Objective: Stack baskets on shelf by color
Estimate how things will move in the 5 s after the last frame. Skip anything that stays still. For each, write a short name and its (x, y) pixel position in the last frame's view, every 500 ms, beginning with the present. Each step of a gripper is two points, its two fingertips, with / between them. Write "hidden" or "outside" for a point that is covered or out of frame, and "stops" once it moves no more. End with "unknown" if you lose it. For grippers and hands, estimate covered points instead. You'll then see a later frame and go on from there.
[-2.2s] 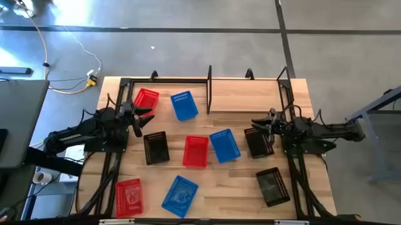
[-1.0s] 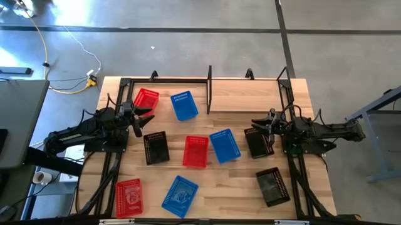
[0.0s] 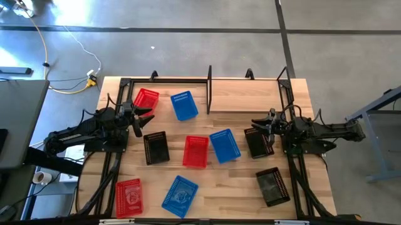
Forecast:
robot's right gripper: (251, 125)/(251, 121) (251, 125)/(251, 121) (251, 125)/(251, 121) (251, 124)/(251, 121) (252, 120)/(253, 118) (261, 112)/(261, 110) (262, 122)/(262, 119) (263, 140)/(263, 134) (264, 153)/(263, 147) (264, 158)/(263, 152) (264, 160)/(263, 153)

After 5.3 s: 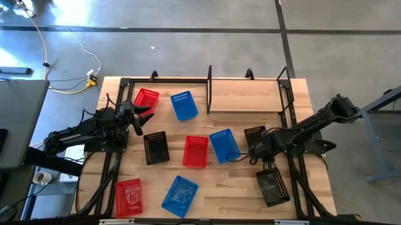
black plastic basket: (259, 142) (258, 143) (257, 127) (256, 111) (268, 97) (271, 98) (271, 99) (272, 96) (270, 97) stops
robot's right gripper: (264, 159)/(264, 154) (262, 158)/(262, 158) (254, 148)/(254, 148) (258, 127)/(258, 127) (268, 113)/(268, 113) (274, 113)/(274, 113) (274, 113)/(274, 113) (274, 110)/(274, 110) (273, 110)/(273, 110) (272, 109)/(272, 109) (272, 110)/(272, 107)

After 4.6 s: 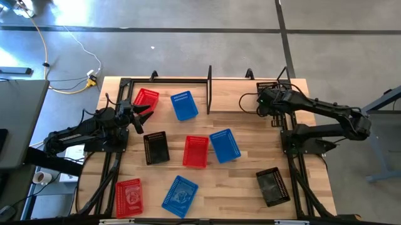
robot's left gripper: (151, 107)/(154, 112) (151, 107)/(154, 112) (151, 107)/(154, 112) (146, 98)/(148, 102) (148, 94)/(149, 100) (160, 97)/(163, 103) (167, 99)/(171, 103) (171, 102)/(176, 104) (171, 103)/(178, 104) (170, 109)/(177, 108) (172, 112)/(178, 111)
robot's right gripper: (272, 109)/(272, 109) (273, 109)/(273, 106) (272, 106)/(273, 102) (268, 103)/(270, 99) (261, 95)/(264, 92) (258, 102)/(260, 99) stops

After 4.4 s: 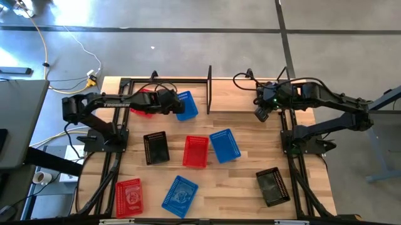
blue plastic basket: (184, 106) (185, 107) (185, 108) (186, 106) (185, 100) (190, 102) (191, 112) (193, 121) (192, 122) (193, 125) (193, 130)
robot's left gripper: (170, 108)/(177, 108) (172, 111)/(178, 111) (175, 112)/(176, 112) (176, 109)/(177, 109) (175, 102)/(175, 102) (180, 103)/(180, 103) (178, 117)/(178, 117) (181, 123)/(181, 123) (181, 121)/(181, 121) (182, 122)/(182, 122) (181, 129)/(181, 129)
robot's right gripper: (257, 102)/(260, 99) (257, 102)/(260, 99) (257, 102)/(260, 99) (253, 108)/(254, 105) (245, 113)/(245, 109) (237, 121)/(237, 116) (226, 140)/(225, 136) (210, 151)/(209, 147) (200, 149)/(199, 144) (197, 145)/(196, 138) (204, 146)/(202, 139)

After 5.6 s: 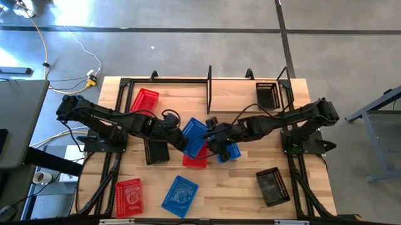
blue plastic basket: (194, 137) (195, 140) (198, 139) (203, 135) (210, 129) (220, 122) (229, 103) (240, 88) (240, 92) (241, 96) (245, 96)
robot's left gripper: (183, 135)/(183, 135) (184, 136)/(184, 136) (185, 134)/(187, 135) (187, 131)/(192, 134) (187, 121)/(192, 124) (187, 110)/(192, 114) (182, 94)/(187, 99) (177, 85)/(181, 91) stops
robot's right gripper: (205, 146)/(202, 139) (207, 145)/(206, 142) (208, 144)/(208, 144) (213, 143)/(213, 143) (220, 139)/(220, 139) (226, 132)/(226, 132) (228, 114)/(228, 114) (235, 98)/(235, 98) (234, 100)/(234, 100) (234, 103)/(234, 103) (237, 101)/(237, 101)

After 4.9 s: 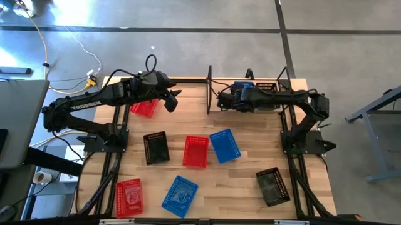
robot's left gripper: (176, 84)/(181, 90) (176, 84)/(181, 90) (176, 84)/(181, 90) (176, 84)/(181, 90) (176, 84)/(181, 90) (173, 88)/(177, 95) (156, 97)/(160, 104) (149, 108)/(149, 116) (146, 113)/(146, 121) stops
robot's right gripper: (237, 101)/(237, 101) (236, 101)/(236, 101) (238, 100)/(238, 100) (237, 100)/(239, 100) (236, 100)/(238, 100) (235, 98)/(238, 97) (237, 95)/(241, 93) (239, 80)/(242, 77) (243, 73)/(246, 70) stops

